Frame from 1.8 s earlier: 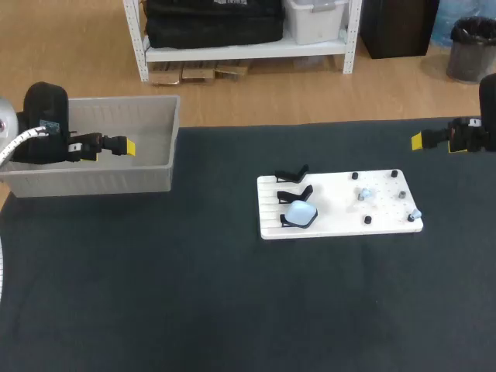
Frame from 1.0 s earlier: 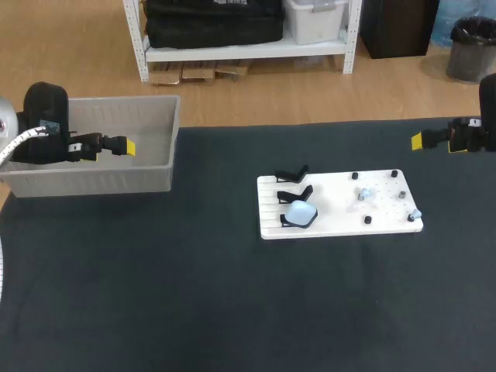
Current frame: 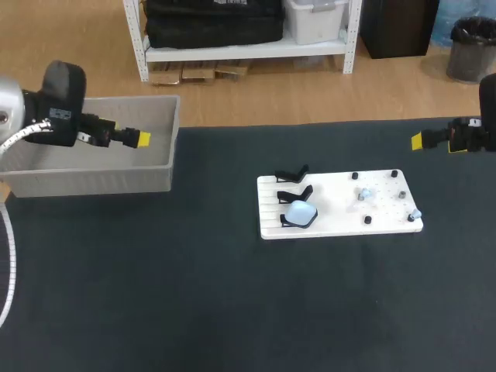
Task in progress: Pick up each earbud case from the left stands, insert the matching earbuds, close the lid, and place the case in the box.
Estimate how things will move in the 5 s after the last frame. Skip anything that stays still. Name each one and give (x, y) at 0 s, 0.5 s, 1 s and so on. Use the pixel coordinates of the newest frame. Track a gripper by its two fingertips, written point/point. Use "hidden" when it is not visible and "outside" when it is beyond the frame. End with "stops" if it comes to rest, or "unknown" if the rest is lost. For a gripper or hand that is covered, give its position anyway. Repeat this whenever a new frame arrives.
light blue earbud case: (301, 213) (301, 213) (301, 213) (301, 213) (301, 213) (301, 213) (301, 213) (301, 213) (300, 211) (297, 206) (295, 196)
robot's left gripper: (115, 127)/(146, 139) (151, 122)/(167, 149) (202, 147)/(202, 180) (241, 168)/(238, 201) (270, 186)/(267, 216) (287, 200)/(285, 217) (297, 206)/(296, 223) (300, 207)/(300, 223) (298, 210)/(298, 221) (297, 208)/(297, 216) (295, 199)/(295, 207)

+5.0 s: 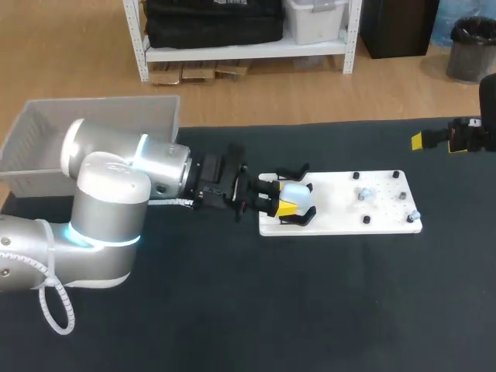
light blue earbud case: (295, 196) (294, 191) (294, 191) (304, 189) (318, 188) stops
robot's left gripper: (295, 199)/(295, 207) (296, 194)/(296, 203) (296, 194)/(296, 203) (306, 190)/(306, 200) (323, 191)/(323, 200) (325, 189)/(325, 198) (321, 190)/(321, 200) stops
robot's right gripper: (415, 147)/(449, 150) (415, 147)/(449, 150) (415, 147)/(449, 150) (404, 158)/(437, 157) (400, 187)/(432, 179) (381, 199)/(415, 189) (350, 197)/(388, 189) (329, 202)/(368, 194) (321, 202)/(360, 196) (321, 199)/(359, 194) (322, 195)/(361, 191)

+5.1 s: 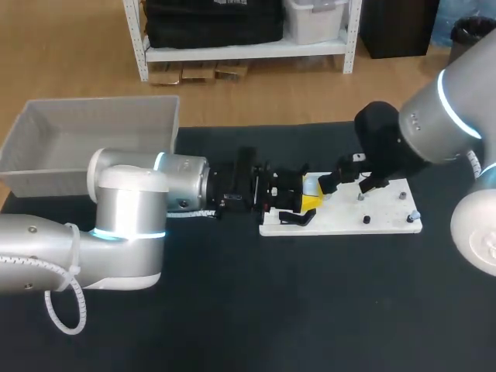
light blue earbud: (415, 215) (415, 215) (415, 215) (415, 215) (415, 215) (415, 215) (415, 215) (415, 215) (415, 215) (416, 208) (418, 200)
robot's right gripper: (322, 195)/(361, 191) (324, 181)/(364, 177) (382, 178)/(426, 168) (403, 210)/(448, 198) (408, 217)/(434, 208) (408, 221)/(427, 215) (409, 221)/(425, 217) (411, 222)/(424, 218) (414, 221)/(421, 219) (414, 217)/(422, 215) (414, 206)/(422, 203)

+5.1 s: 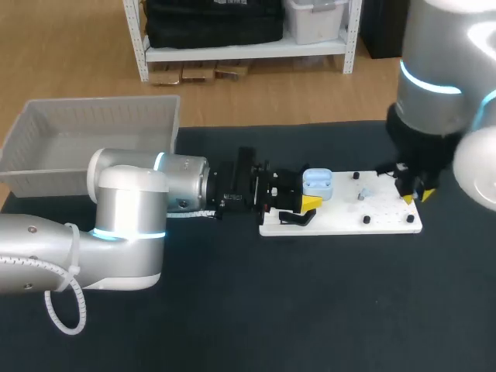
light blue earbud: (414, 195) (384, 184) (382, 187) (362, 181) (341, 174) (339, 171) (322, 170) (319, 172) (320, 174) stops
robot's right gripper: (411, 202)/(420, 199) (381, 190)/(391, 187) (380, 192)/(390, 191) (356, 182)/(366, 183) (340, 180)/(349, 180) (337, 176)/(347, 177) (321, 173)/(330, 176) (317, 175)/(326, 178) (319, 176)/(328, 179) stops

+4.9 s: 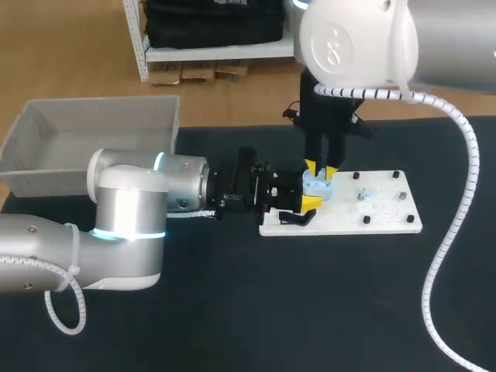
robot's right gripper: (321, 178)/(329, 181) (322, 180)/(331, 182) (322, 181)/(331, 184) (322, 184)/(331, 187) (315, 173)/(337, 181) (351, 158)/(372, 163) (376, 169)/(397, 177) (365, 181)/(386, 189) (358, 188)/(377, 196) (360, 194)/(377, 202) (361, 195)/(378, 201)

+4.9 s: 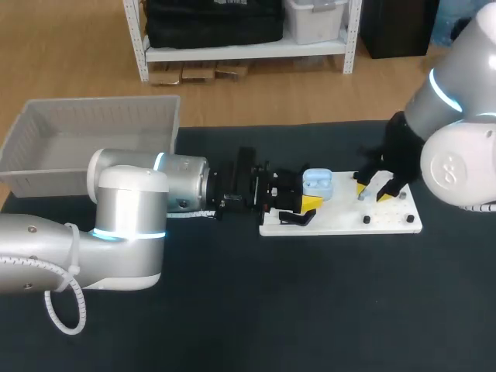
light blue earbud: (365, 193) (365, 193) (365, 193) (365, 193) (366, 194) (367, 190) (379, 169) (355, 163) (348, 164) (335, 166) (319, 167)
robot's right gripper: (361, 194)/(377, 201) (359, 192)/(375, 197) (361, 194)/(375, 198) (362, 196)/(373, 199) (363, 196)/(370, 198) (364, 192)/(372, 194) (379, 175)/(387, 176) (355, 165)/(365, 165) (345, 169)/(355, 169) (331, 169)/(341, 169) (316, 171)/(325, 170)

